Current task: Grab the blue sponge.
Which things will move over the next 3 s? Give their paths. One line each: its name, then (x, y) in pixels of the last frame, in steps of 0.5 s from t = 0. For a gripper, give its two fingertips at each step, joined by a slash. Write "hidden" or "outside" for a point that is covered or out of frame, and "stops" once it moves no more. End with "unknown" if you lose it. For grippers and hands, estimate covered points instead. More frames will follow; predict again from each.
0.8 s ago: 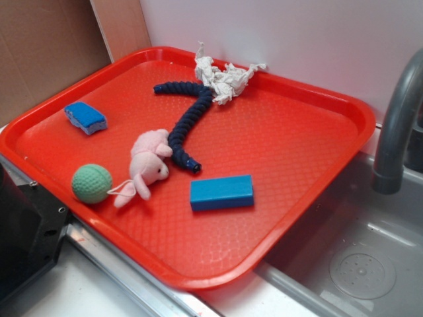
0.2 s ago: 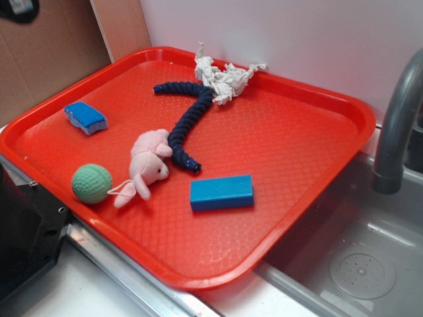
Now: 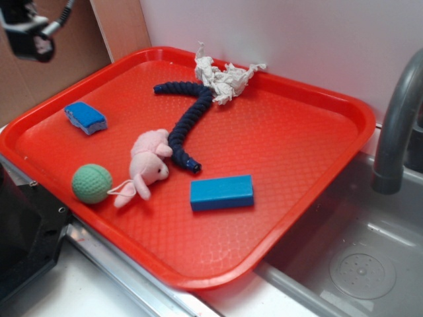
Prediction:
blue sponge: (85, 118) (85, 118) (85, 118) (85, 118) (90, 115) (73, 95) (38, 67)
robot's right gripper: outside/(33, 56) (59, 58)/(110, 52) (81, 80)/(125, 63) (50, 107)/(96, 86) (70, 128)/(113, 113) (79, 137)/(110, 129) (50, 75)/(79, 74)

